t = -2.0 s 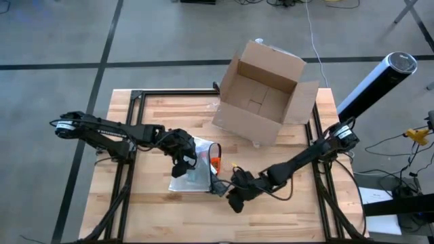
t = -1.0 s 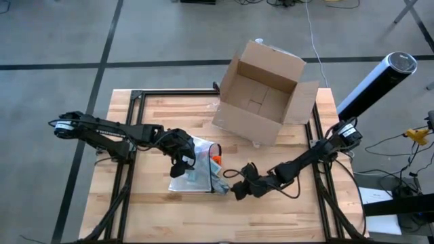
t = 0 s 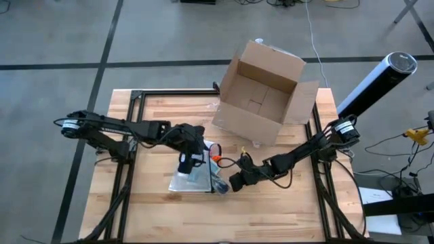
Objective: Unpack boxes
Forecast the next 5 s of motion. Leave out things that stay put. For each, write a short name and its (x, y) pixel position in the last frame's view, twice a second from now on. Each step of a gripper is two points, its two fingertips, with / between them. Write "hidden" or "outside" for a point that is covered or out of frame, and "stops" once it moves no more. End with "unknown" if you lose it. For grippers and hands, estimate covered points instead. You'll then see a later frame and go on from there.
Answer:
robot's left gripper: (209, 152)/(206, 162) (213, 158)/(208, 164) (214, 158)/(206, 164) (214, 159)/(207, 164) (215, 157)/(208, 162) (215, 157)/(208, 162) (217, 156)/(211, 161) (216, 157)/(209, 162) (213, 159)/(206, 163) (209, 161)/(202, 164) (209, 161)/(202, 164)
robot's right gripper: (230, 181)/(230, 181) (229, 178)/(229, 178) (232, 165)/(232, 165) (226, 154)/(227, 154) (220, 155)/(223, 155) (218, 149)/(221, 149) (218, 150)/(220, 149) (217, 153)/(217, 153) (212, 151)/(212, 151) stops

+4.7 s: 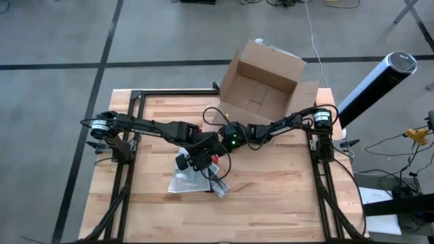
black item in plastic wrapper: (213, 182) (213, 182) (216, 185) (222, 190) (228, 195) (231, 197) stops
small light blue box: (210, 167) (210, 167) (210, 168) (209, 168) (209, 169) (207, 170) (202, 170) (201, 170) (200, 169) hidden hidden
small red-orange item: (214, 160) (214, 161) (213, 162) (213, 163) (213, 163) (211, 165) (206, 169) (207, 170) stops
robot's left gripper: (208, 161)/(202, 164) (208, 161)/(202, 164) (208, 161)/(201, 165) (206, 164)/(204, 165) (207, 164)/(204, 165) (210, 160)/(201, 166) (204, 160)/(197, 165) (203, 158)/(192, 166) (200, 159)/(188, 166) (197, 160)/(186, 166) (203, 162)/(192, 168)

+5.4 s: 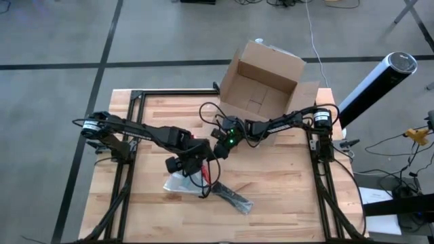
translucent zipper pouch: (189, 168) (189, 168) (190, 167) (192, 165) (198, 163) (208, 158) (210, 157) (206, 157) (205, 162) (204, 167) (205, 166)
small red-orange item: (205, 174) (204, 174) (205, 173) (206, 170) (211, 167) (216, 164) (213, 145) (204, 115) (203, 109) stops
robot's left gripper: (201, 162)/(189, 168) (199, 163)/(189, 167) (195, 162)/(195, 162) (196, 163)/(196, 163) (196, 161)/(196, 161) (200, 157)/(200, 157) (211, 151)/(211, 151) (208, 154)/(208, 154) (204, 159)/(204, 159) (200, 159)/(200, 159) (199, 158)/(199, 158)
robot's right gripper: (207, 161)/(207, 161) (205, 161)/(205, 161) (205, 161)/(205, 161) (205, 160)/(205, 160) (206, 158)/(206, 158) (206, 150)/(206, 150) (201, 135)/(201, 135) (211, 124)/(211, 124) (218, 131)/(219, 130) (217, 148)/(219, 145) (216, 150)/(216, 147)

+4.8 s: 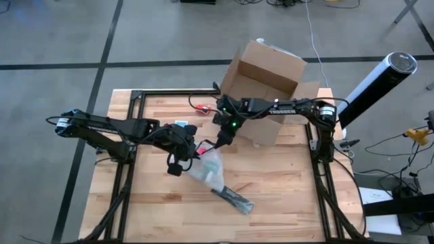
translucent zipper pouch: (205, 166) (205, 167) (205, 167) (205, 168) (209, 168) (213, 168) (216, 168) (218, 166) (221, 165) (222, 165) (217, 167)
robot's left gripper: (200, 158)/(200, 158) (198, 158)/(198, 158) (199, 158)/(199, 158) (202, 157)/(202, 157) (204, 154)/(204, 154) (192, 148)/(192, 149) (194, 138)/(194, 144) (200, 135)/(201, 144) (202, 141)/(202, 149) (196, 156)/(195, 162) (196, 156)/(195, 162)
robot's right gripper: (215, 148)/(216, 145) (213, 149)/(212, 146) (210, 153)/(209, 150) (209, 160)/(207, 156) (210, 159)/(210, 159) (216, 162)/(216, 162) (216, 159)/(216, 159) (222, 153)/(222, 153) (235, 150)/(235, 150) (244, 154)/(244, 154) (234, 174)/(234, 174)

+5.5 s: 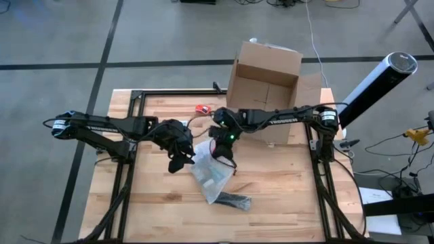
small light blue box: (180, 128) (180, 129) (180, 129) (180, 129) (180, 129) (180, 129) (180, 129) (187, 128) (209, 121) (238, 142) (252, 154)
robot's left gripper: (194, 157)/(194, 163) (182, 131)/(186, 137) (180, 127)/(191, 132) (176, 124)/(188, 128) (178, 128)/(192, 131) (172, 123)/(186, 127) (175, 128)/(189, 132) (183, 126)/(193, 129) (207, 119)/(215, 125) (236, 140)/(242, 149) (240, 134)/(247, 147)
robot's right gripper: (211, 159)/(211, 159) (212, 140)/(212, 140) (215, 135)/(215, 132) (220, 139)/(220, 134) (224, 138)/(223, 132) (225, 136)/(224, 129) (226, 136)/(225, 129) (226, 134)/(225, 128) (235, 104)/(236, 100) (251, 81)/(253, 77) (252, 81)/(254, 78)

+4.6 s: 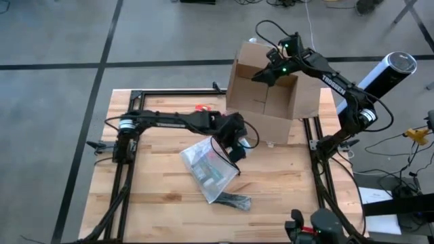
translucent zipper pouch: (210, 169) (210, 169) (210, 169) (210, 169) (210, 169) (210, 169) (210, 169) (209, 170) (209, 171) (204, 172) (199, 174)
small light blue box: (243, 148) (254, 155) stops
small red-orange item: (203, 109) hidden (203, 109) (203, 109) (203, 109) (206, 111) (209, 113) (211, 132) (214, 150) hidden hidden
robot's left gripper: (239, 145)/(245, 156) (233, 126)/(241, 140) (197, 87)/(206, 100) (193, 102)/(200, 109) (197, 108)/(205, 114) (205, 112)/(206, 112) (204, 114)/(204, 114) (217, 131)/(217, 131) (213, 147)/(213, 147) (203, 156)/(203, 156) (198, 165)/(196, 167)
robot's right gripper: (251, 80)/(253, 76) (252, 83)/(254, 79) (251, 87)/(252, 83) (251, 88)/(253, 84) (251, 88)/(253, 84) (251, 88)/(253, 84) (251, 88)/(253, 84) (251, 88)/(253, 84) (250, 89)/(252, 85) (248, 93)/(249, 89) (248, 93)/(249, 89)

